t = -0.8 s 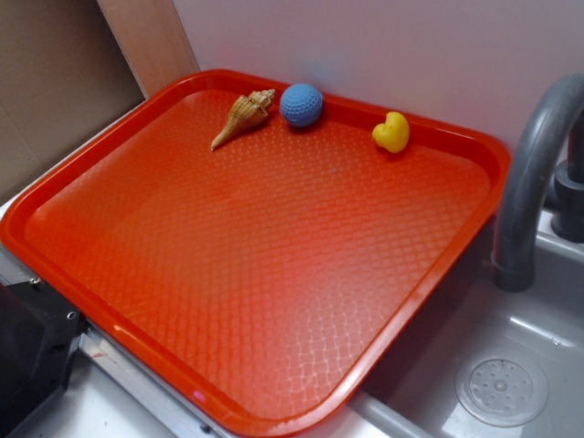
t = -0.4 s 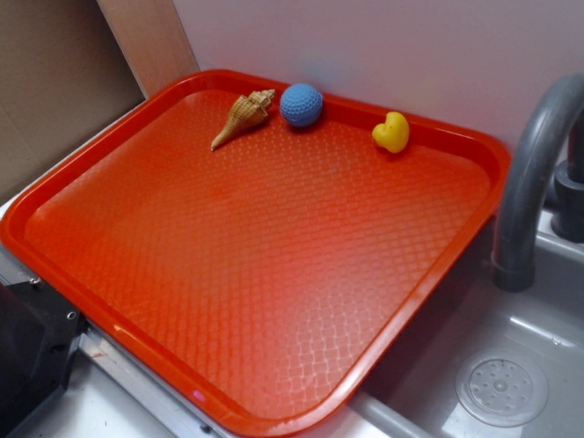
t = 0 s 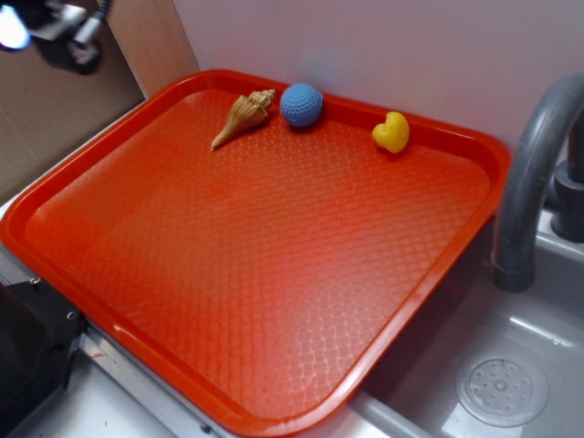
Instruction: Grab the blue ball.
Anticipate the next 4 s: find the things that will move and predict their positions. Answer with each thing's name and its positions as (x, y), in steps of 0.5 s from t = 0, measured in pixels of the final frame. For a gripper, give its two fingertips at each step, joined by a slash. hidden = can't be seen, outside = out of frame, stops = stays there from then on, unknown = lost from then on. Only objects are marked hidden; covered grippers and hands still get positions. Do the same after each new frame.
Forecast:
blue dimpled ball: (301, 105) (301, 105) (301, 105) (301, 105) (301, 105) (296, 101) (231, 95) (150, 89) (102, 86)
tan spiral seashell: (245, 115) (245, 115) (245, 115) (245, 115) (245, 115) (242, 116) (229, 124) (214, 133) (204, 139)
black robot gripper: (0, 38)/(57, 60) (88, 70)/(145, 89) (119, 71)/(181, 93) (207, 94)/(264, 131) (249, 97)/(301, 133) (266, 95)/(317, 124) (203, 89)/(256, 119) (120, 81)/(176, 114) (71, 77)/(128, 111)

